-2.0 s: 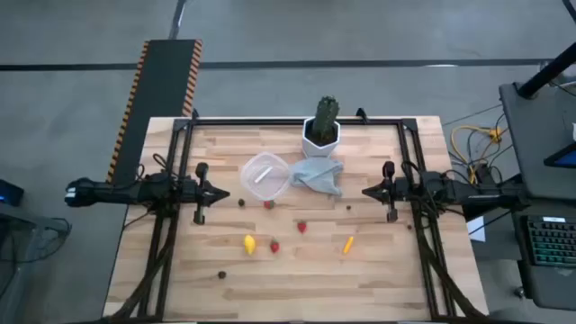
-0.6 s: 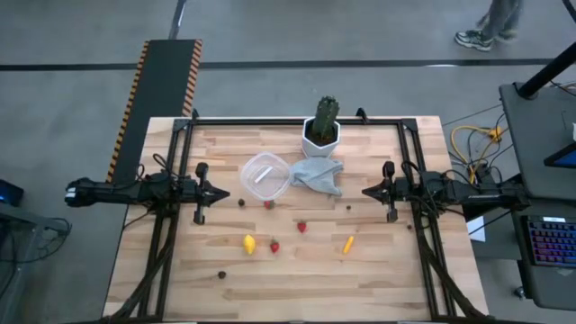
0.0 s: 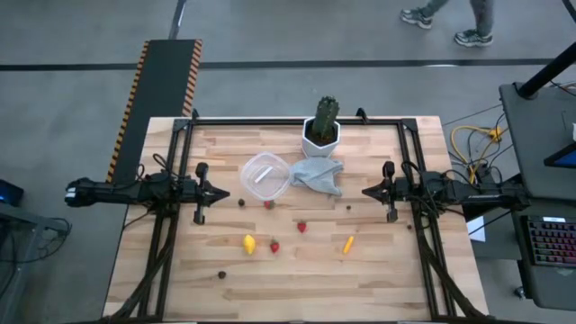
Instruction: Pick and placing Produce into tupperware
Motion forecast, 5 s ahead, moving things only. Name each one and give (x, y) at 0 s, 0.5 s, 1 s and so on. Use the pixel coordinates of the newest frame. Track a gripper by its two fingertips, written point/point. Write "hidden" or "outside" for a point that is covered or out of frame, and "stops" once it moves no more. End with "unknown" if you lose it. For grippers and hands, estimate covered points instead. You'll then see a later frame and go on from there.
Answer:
robot's right gripper: (362, 192)/(362, 192) (362, 192)/(362, 192) (362, 192)/(362, 192) (362, 192)/(362, 192) (362, 192)/(362, 192) (366, 186)/(366, 186) (365, 181)/(365, 181) (363, 185)/(364, 175) (367, 201)/(365, 189) (389, 206)/(389, 195) (402, 216)/(404, 205)

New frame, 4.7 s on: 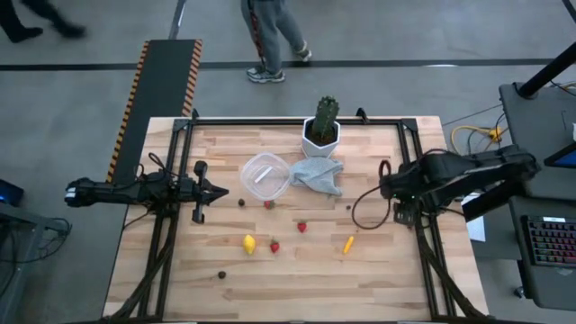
robot's right gripper: (396, 209)/(397, 198) (407, 222)/(410, 211) (412, 227)/(412, 215) (412, 231)/(412, 219) (406, 242)/(409, 228) (406, 241)/(409, 226) (406, 238)/(410, 225) (407, 236)/(410, 225) (409, 234)/(412, 224) stops

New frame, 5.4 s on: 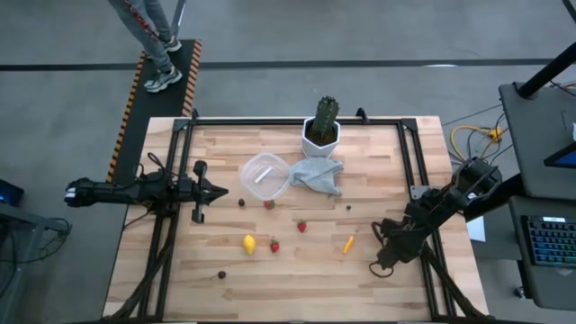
robot's right gripper: (407, 230)/(409, 225) (407, 229)/(408, 226) (408, 229)/(408, 227) (408, 230)/(408, 228) (407, 230)/(407, 229) (406, 230)/(407, 229) (406, 231)/(408, 225) (407, 230)/(408, 226) (408, 229)/(408, 228) (406, 228)/(406, 226) (390, 223)/(390, 222)

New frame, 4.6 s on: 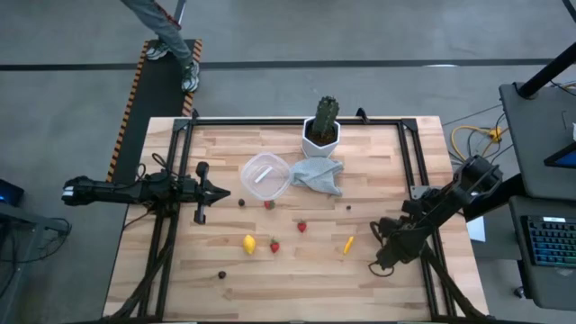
robot's left gripper: (229, 193)/(229, 193) (229, 192)/(229, 192) (229, 192)/(229, 192) (227, 190)/(227, 190) (226, 189)/(226, 189) (223, 186)/(223, 186) stops
robot's right gripper: (406, 225)/(406, 224) (383, 220)/(383, 219) (357, 206)/(358, 205) (348, 201)/(349, 199) (349, 213)/(357, 199) (363, 223)/(370, 208) (369, 251)/(371, 236) (368, 264)/(369, 249) (357, 269)/(360, 255) (351, 264)/(355, 251) (347, 264)/(351, 250)

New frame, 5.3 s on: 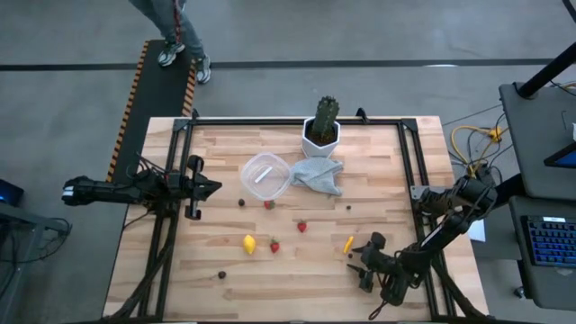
small dark blueberry: (350, 256) (350, 256) (350, 256) (350, 257) (351, 258) (350, 257) (344, 249) (331, 230) (315, 213) (298, 197) (282, 181)
robot's right gripper: (347, 264)/(351, 251) (346, 264)/(350, 251) (348, 261)/(350, 253) (349, 260)/(350, 257) (349, 259)/(350, 257) (349, 260)/(350, 258) (344, 252)/(345, 250) (331, 230)/(332, 228) (312, 210)/(312, 207) (301, 190)/(302, 188) (280, 181)/(281, 179)

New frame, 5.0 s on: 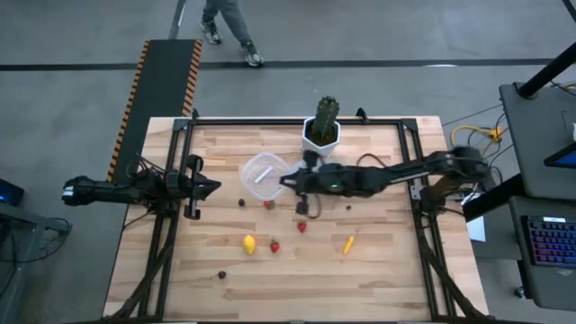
robot's right gripper: (280, 181)/(281, 179) (271, 172)/(271, 170) (275, 175)/(275, 174) (278, 176)/(278, 174) (278, 178)/(279, 173) (278, 178)/(279, 172) (271, 180)/(272, 173) (300, 204)/(299, 195) (348, 201)/(348, 194) (358, 205)/(359, 200) (355, 215)/(357, 205)

